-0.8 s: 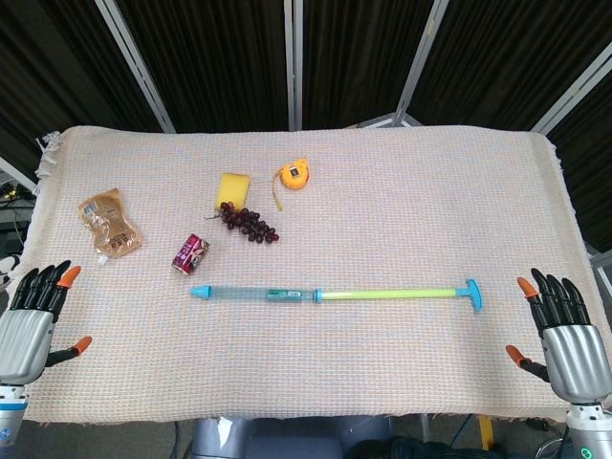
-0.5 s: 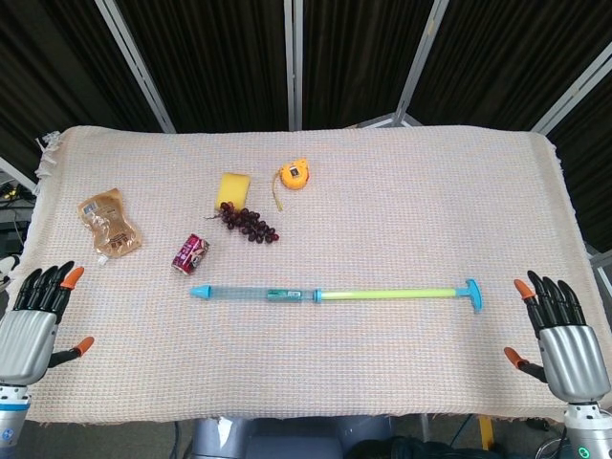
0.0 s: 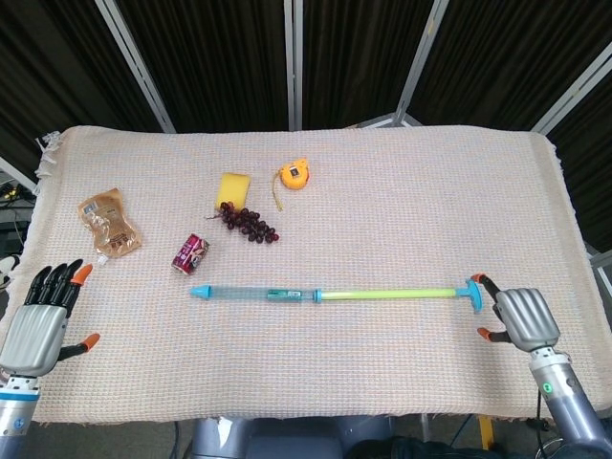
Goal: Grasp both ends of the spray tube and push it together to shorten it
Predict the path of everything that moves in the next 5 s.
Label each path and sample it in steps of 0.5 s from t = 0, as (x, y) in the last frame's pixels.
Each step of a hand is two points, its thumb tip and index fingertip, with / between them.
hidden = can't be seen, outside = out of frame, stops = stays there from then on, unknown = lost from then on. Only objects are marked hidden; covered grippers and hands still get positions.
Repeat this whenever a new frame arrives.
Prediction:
blue and green spray tube: (335, 295) (335, 295) (335, 295) (334, 296) (332, 297) (332, 296) (333, 295) (335, 294) (335, 292) (326, 289) (314, 289)
left robot hand: (98, 336)/(91, 266) (98, 331)/(93, 263) (99, 332)/(94, 264) (102, 332)/(98, 265) (145, 320)/(149, 263) (195, 309)/(205, 273) (218, 308)/(226, 283) (224, 305)/(232, 285) (227, 301)/(233, 284) (237, 297)/(243, 280) (246, 296)/(251, 279)
right robot hand: (479, 330)/(472, 277) (452, 301)/(446, 276) (450, 302)/(444, 281) (449, 301)/(445, 286) (449, 301)/(446, 288) (450, 299)/(448, 288) (452, 298)/(450, 286) (454, 297)/(452, 285) (453, 296)/(451, 285) (425, 296)/(421, 284) (393, 298)/(388, 286)

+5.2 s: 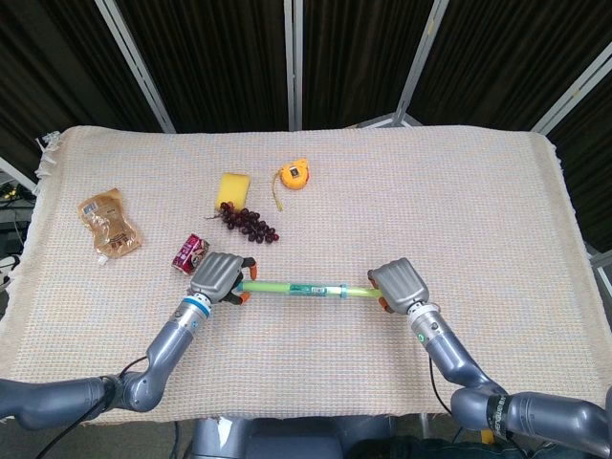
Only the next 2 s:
blue and green spray tube: (310, 290) (307, 291) (307, 288) (305, 269) (305, 267)
left robot hand: (248, 296)/(253, 278) (251, 297)/(257, 280) (248, 297)/(257, 273) (202, 284)/(210, 233) (132, 317)/(126, 246)
right robot hand: (381, 299)/(375, 288) (371, 299)/(366, 288) (377, 306)/(357, 263) (415, 307)/(393, 249) (483, 314)/(476, 249)

